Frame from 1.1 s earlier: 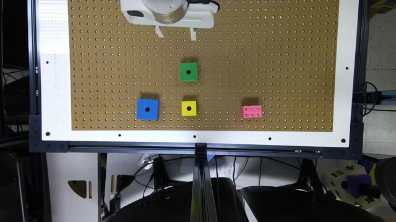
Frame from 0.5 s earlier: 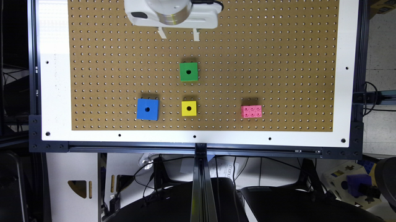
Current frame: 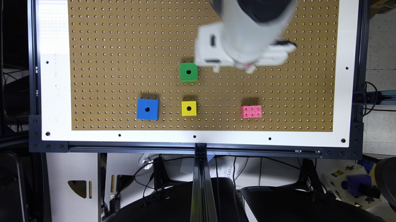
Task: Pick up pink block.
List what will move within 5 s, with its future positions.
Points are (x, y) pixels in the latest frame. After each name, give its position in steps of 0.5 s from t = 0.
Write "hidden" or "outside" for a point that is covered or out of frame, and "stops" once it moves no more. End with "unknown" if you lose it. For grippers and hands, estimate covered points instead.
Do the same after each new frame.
gripper: (234, 70) (257, 94) (258, 106) (255, 111) (255, 110) (253, 110) stops

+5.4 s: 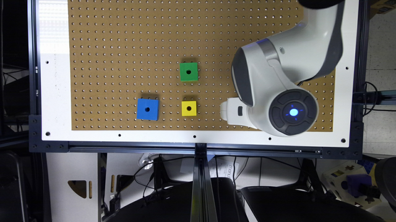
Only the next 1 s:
gripper: (251, 110) (255, 110) (259, 110)

